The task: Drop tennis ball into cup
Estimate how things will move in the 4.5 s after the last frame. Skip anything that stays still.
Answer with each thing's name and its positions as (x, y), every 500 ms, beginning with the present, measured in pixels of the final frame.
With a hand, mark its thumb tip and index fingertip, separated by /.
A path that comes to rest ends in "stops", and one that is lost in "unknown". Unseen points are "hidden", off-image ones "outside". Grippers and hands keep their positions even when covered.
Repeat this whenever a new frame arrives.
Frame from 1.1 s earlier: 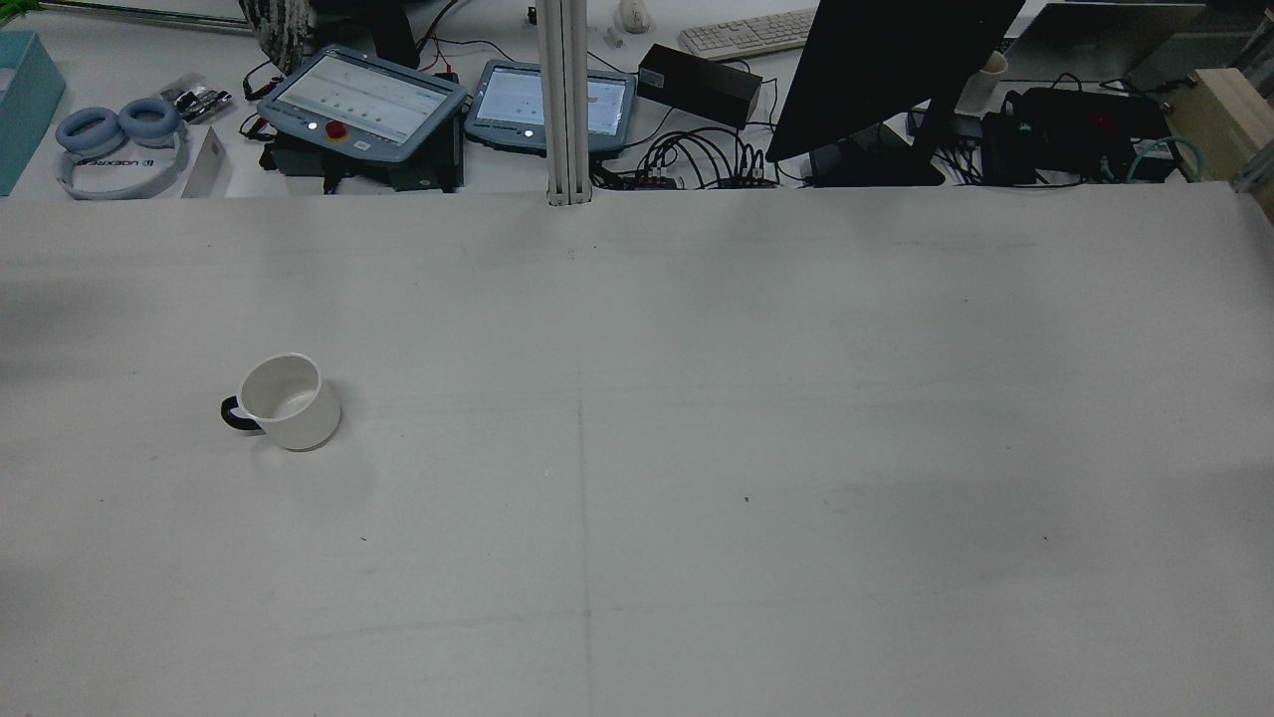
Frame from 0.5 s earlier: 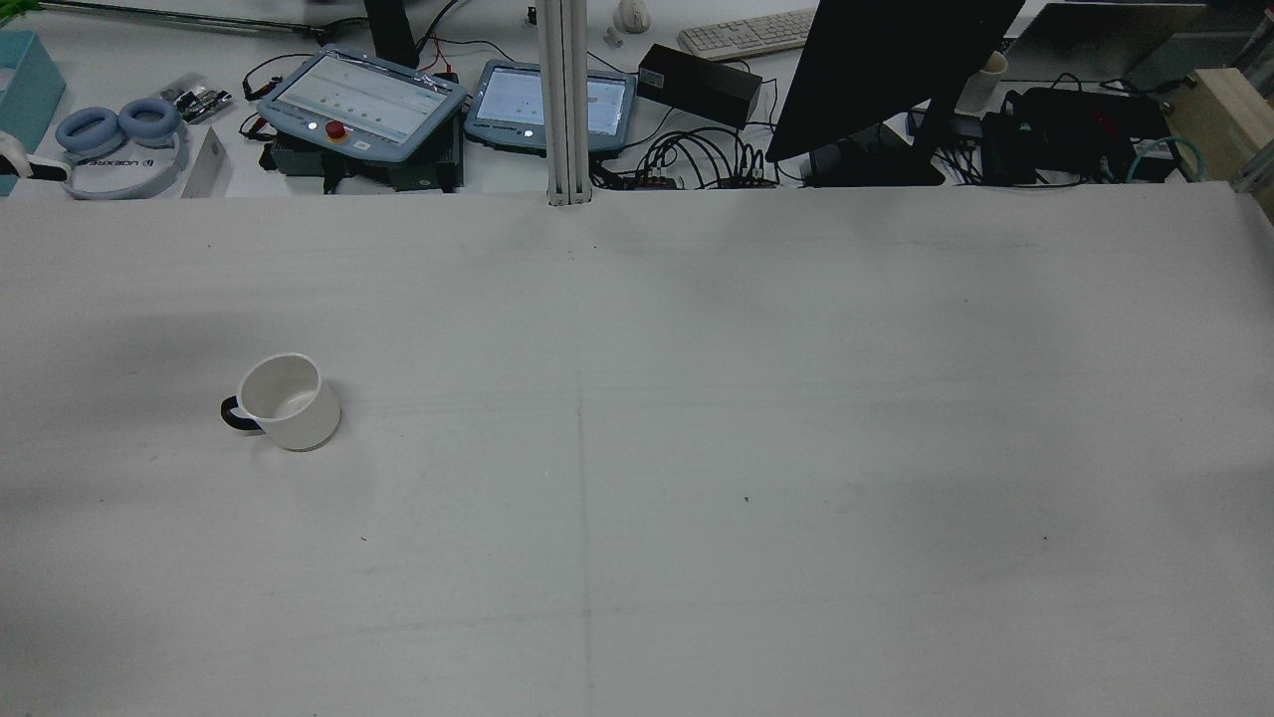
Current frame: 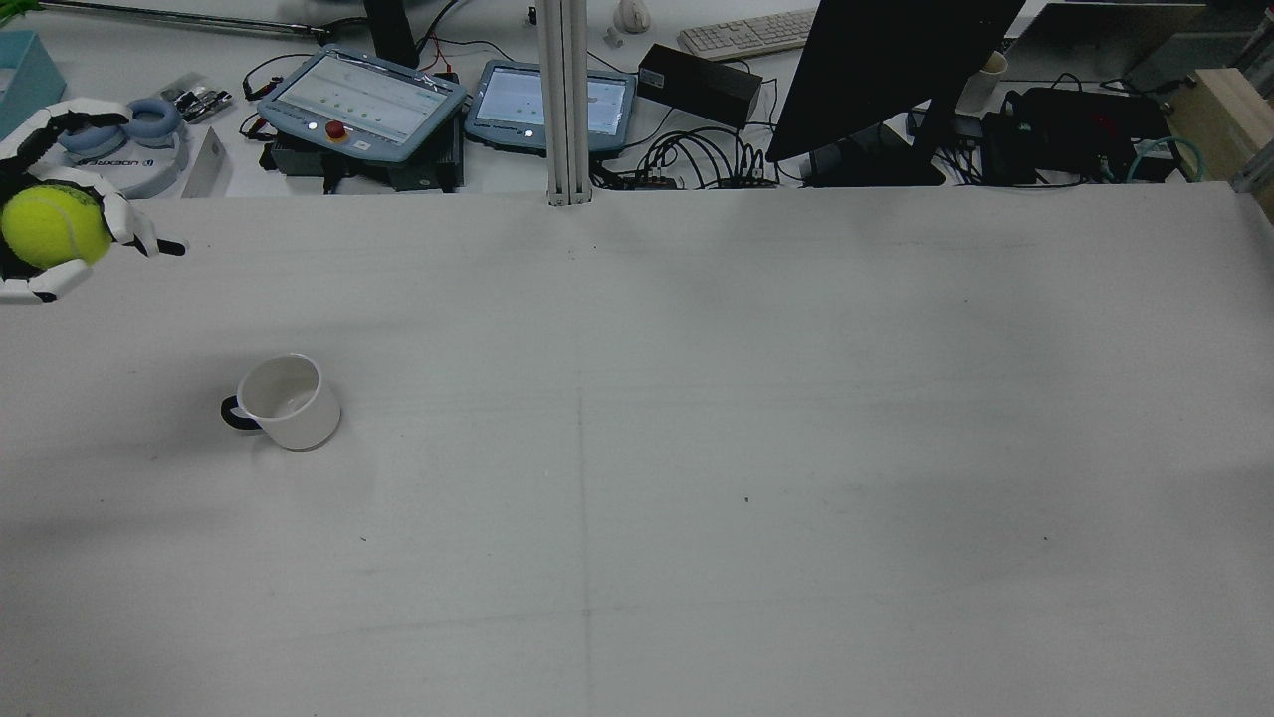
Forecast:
yellow tennis ball: (56, 229) (195, 305) (304, 365) (282, 357) (259, 349) (249, 330) (260, 346) (289, 397) stops
five-fingered robot hand: (86, 269)/(129, 120) (222, 340)/(266, 210) (330, 396)/(373, 282) (309, 385)/(344, 265) (287, 373)/(315, 248) (276, 350)/(308, 233) (264, 352)/(301, 228) (224, 352)/(281, 223) (166, 307)/(215, 176) outside

